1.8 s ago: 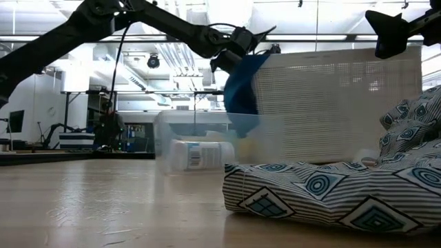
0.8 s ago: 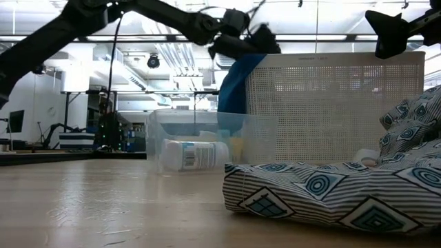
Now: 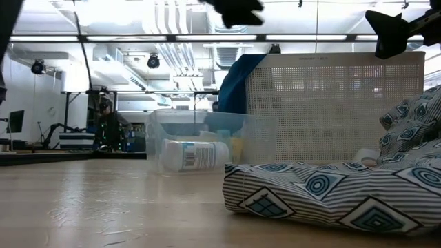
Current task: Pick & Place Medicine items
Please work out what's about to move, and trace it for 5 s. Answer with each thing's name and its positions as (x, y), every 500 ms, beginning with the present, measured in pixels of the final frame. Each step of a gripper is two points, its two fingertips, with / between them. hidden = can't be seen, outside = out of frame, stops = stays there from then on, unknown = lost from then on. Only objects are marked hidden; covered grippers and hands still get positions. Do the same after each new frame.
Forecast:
blue cloth: (243, 93) (243, 93) (243, 93) (243, 93) (243, 93) (243, 93) (242, 90) (237, 71) (233, 51) (257, 46) (279, 51)
robot's left gripper: (265, 21)/(265, 8) (229, 62)/(225, 57) (214, 83)/(222, 82) (214, 94)/(222, 89) (226, 106)/(232, 104) (228, 105)/(230, 104) (230, 96)/(230, 96) (224, 55)/(224, 54) (228, 8)/(228, 8) outside outside

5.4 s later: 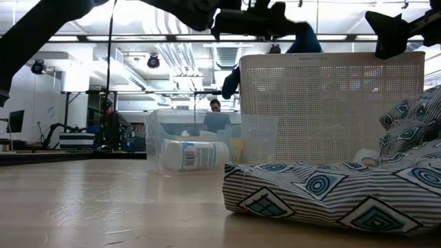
blue cloth: (287, 66) (287, 80) (287, 84) (287, 87) (287, 88) (287, 88) (287, 88) (287, 88) (287, 88) (287, 88) (283, 83)
robot's left gripper: (305, 24)/(305, 24) (299, 56)/(299, 55) (297, 60)/(302, 57) (296, 61)/(303, 56) (286, 42)/(292, 33) (241, 57)/(247, 51) (222, 88)/(225, 86) (227, 98)/(231, 100) (230, 97)/(231, 98) (232, 96)/(232, 96) (232, 69)/(232, 69)

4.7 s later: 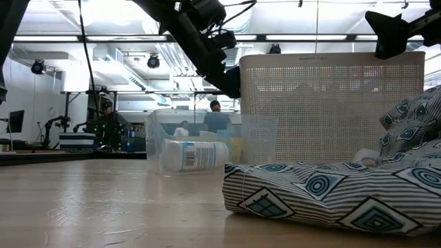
blue cloth: (287, 88) (281, 80) (281, 74) (287, 81) (291, 82) (296, 83) stops
robot's left gripper: (232, 94)/(232, 94) (241, 42)/(241, 42) (269, 23)/(269, 23) (281, 49)/(281, 49) (281, 50)/(284, 49) (280, 49)/(284, 47) (267, 32)/(270, 24) (240, 32)/(237, 22) (190, 28)/(182, 22) (143, 31)/(129, 27) (116, 25)/(101, 26)

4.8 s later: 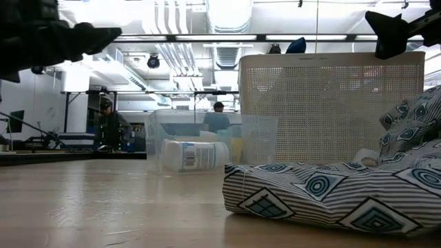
robot's left gripper: (123, 30)/(110, 31) (112, 24)/(97, 25) (119, 49)/(105, 42) (122, 67)/(111, 62) stops
robot's right gripper: outside/(370, 16) outside/(370, 16) outside/(370, 16) outside/(370, 16) outside/(370, 16) outside/(370, 16) outside/(368, 6) outside outside outside outside

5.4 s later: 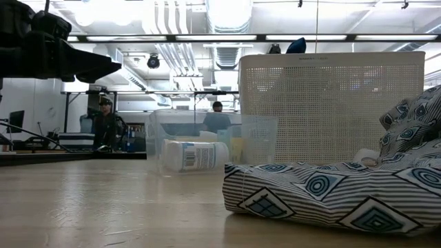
striped diamond-patterned cloth: (353, 176) (353, 176) (353, 176) (366, 160) (372, 152) (375, 147) (375, 147) (377, 148) stops
robot's right gripper: outside outside outside outside outside outside outside outside outside outside outside/(434, 133)

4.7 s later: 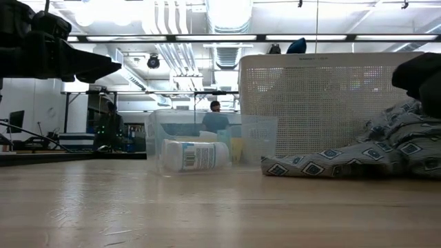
striped diamond-patterned cloth: (380, 148) (378, 148) (376, 148) (376, 148) (377, 147) (378, 147) (377, 146) (356, 140) (307, 128) (258, 116) (235, 109)
robot's right gripper: outside/(440, 139) outside/(429, 134) outside/(421, 134) outside/(422, 136) outside/(432, 140) outside outside outside outside outside outside

